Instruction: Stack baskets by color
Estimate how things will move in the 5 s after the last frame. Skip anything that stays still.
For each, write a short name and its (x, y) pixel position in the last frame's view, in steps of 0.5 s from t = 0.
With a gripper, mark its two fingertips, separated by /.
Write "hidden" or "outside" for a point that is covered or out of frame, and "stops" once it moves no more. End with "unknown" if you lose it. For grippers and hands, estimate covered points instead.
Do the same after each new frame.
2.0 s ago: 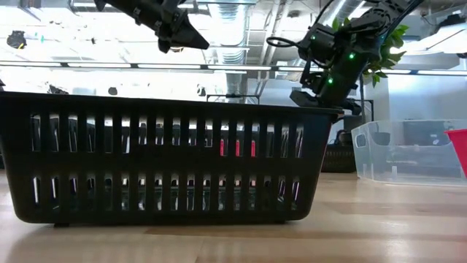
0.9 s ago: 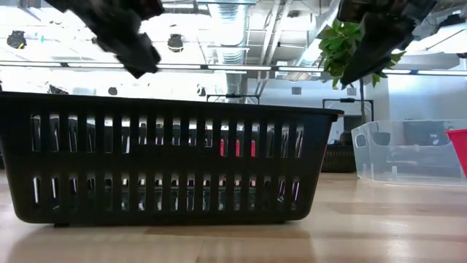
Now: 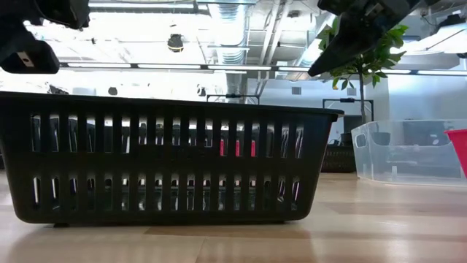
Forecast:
clear plastic basket: hidden hidden hidden hidden hidden (62, 53) (100, 56) (127, 69) (160, 79) (190, 82) (208, 70)
robot's left gripper: outside outside outside outside outside (88, 94)/(88, 94) (113, 96)/(113, 96) (143, 98)/(143, 98) (168, 97)/(168, 97) (180, 89)/(180, 89) (193, 65)/(193, 65)
robot's right gripper: (312, 71)/(309, 75) (312, 72)/(309, 76) (312, 72)/(309, 75) (312, 72)/(309, 75) (312, 72)/(308, 75) (312, 71)/(308, 75) (309, 68)/(305, 71) (293, 51)/(290, 55) (254, 23)/(258, 31) (230, 29)/(238, 34) (223, 31)/(232, 32)

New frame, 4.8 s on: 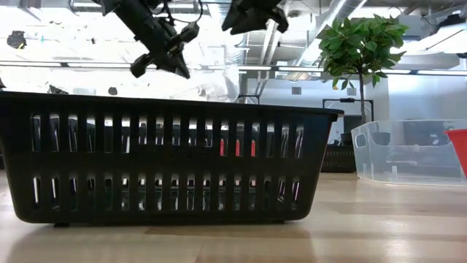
clear plastic basket: (202, 80) (215, 59) (220, 56) (225, 63) (226, 70) (225, 74) (222, 74) (210, 69) (161, 73) (135, 92) (128, 99)
robot's left gripper: (189, 78)/(189, 78) (196, 55)/(196, 55) (193, 60)/(193, 59) (192, 60)/(203, 52) (182, 32)/(191, 25) (188, 54)/(197, 51) (196, 61)/(198, 62) (192, 62)/(192, 62) (138, 51)/(138, 51) (114, 74)/(114, 74) (118, 89)/(118, 89)
robot's right gripper: (222, 29)/(230, 34) (234, 37)/(243, 34) (236, 41)/(237, 41) (241, 52)/(241, 52) (241, 68)/(241, 68) (238, 65)/(238, 65) (238, 71)/(238, 71) (228, 58)/(234, 59) (282, 15)/(290, 21) (317, 41)/(322, 50) (327, 48)/(331, 58)

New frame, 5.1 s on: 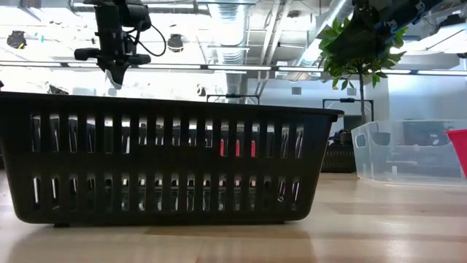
clear plastic basket: (128, 100) (128, 109) (128, 113) (128, 114) hidden hidden hidden hidden hidden hidden hidden
robot's left gripper: (118, 90)/(118, 90) (114, 97)/(114, 97) (113, 99)/(113, 99) (112, 99)/(115, 100) (111, 94)/(122, 97) (113, 84)/(124, 88) (111, 103)/(119, 111) (113, 111)/(115, 113) (118, 108)/(118, 108) (123, 108)/(123, 108) (135, 110)/(135, 110)
robot's right gripper: (327, 50)/(332, 59) (329, 51)/(333, 60) (327, 49)/(331, 59) (327, 49)/(331, 58) (327, 49)/(331, 58) (325, 44)/(329, 54) (324, 44)/(328, 54) (327, 48)/(331, 58) (327, 49)/(331, 58) (324, 58)/(329, 66) (321, 64)/(326, 72)

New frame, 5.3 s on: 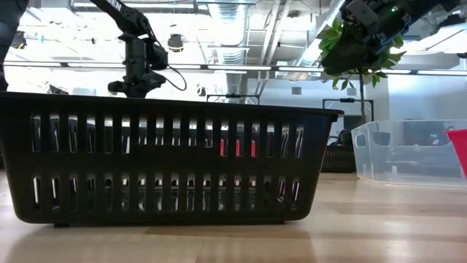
red plastic basket: (460, 150) (460, 150) (460, 150) (460, 150) (460, 150) (460, 150) (460, 150) (460, 150) (462, 147) (464, 143) (458, 125)
robot's left gripper: (136, 114)/(136, 114) (130, 130)/(130, 130) (119, 129)/(119, 129) (111, 127)/(119, 130) (123, 105)/(137, 106) (176, 67)/(180, 55) (185, 24)/(172, 3) (188, 32)/(173, 15) (191, 38)/(176, 20) (191, 30)/(174, 10) (191, 31)/(173, 11)
robot's right gripper: (321, 64)/(326, 72) (321, 64)/(326, 71) (320, 62)/(325, 70) (320, 61)/(325, 70) (316, 53)/(320, 64) (315, 39)/(316, 56) (363, 46)/(353, 66) outside outside outside outside

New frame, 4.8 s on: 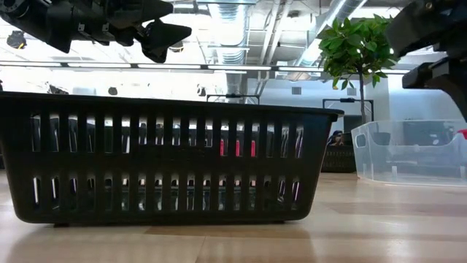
red plastic basket: (465, 140) (447, 103) (430, 66) (405, 41) (348, 61) (291, 82) (244, 101) (244, 112) (248, 120) (247, 128) (243, 140)
robot's left gripper: (191, 30)/(174, 11) (190, 30)/(172, 10) (190, 31)/(172, 11) (190, 34)/(171, 14) (188, 39)/(170, 20) (188, 41)/(169, 23) (191, 49)/(176, 33) (192, 55)/(179, 42) (192, 57)/(179, 44) stops
robot's right gripper: outside outside outside (373, 34)/(372, 36) (280, 50)/(279, 50) (247, 63)/(247, 63) (240, 93)/(240, 93) (239, 99)/(239, 98) (244, 114)/(244, 114) stops

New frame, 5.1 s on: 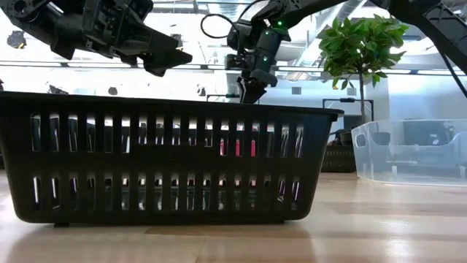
robot's left gripper: (192, 58)/(178, 46) (190, 63)/(176, 52) (191, 66)/(178, 55) (191, 67)/(179, 55) (191, 67)/(179, 56) (191, 67)/(179, 56) (191, 67)/(179, 56) (189, 71)/(177, 59) (185, 69)/(171, 49) (184, 59)/(167, 25) (221, 102)/(207, 68)
robot's right gripper: (242, 112)/(240, 111) (262, 96)/(260, 99) (259, 135)/(259, 135) (241, 133)/(241, 133) (251, 131)/(251, 131) (241, 140)/(241, 140) (241, 119)/(241, 119) (303, 50)/(302, 50) (380, 73)/(379, 74) (385, 73)/(384, 74) (462, 27)/(458, 29)

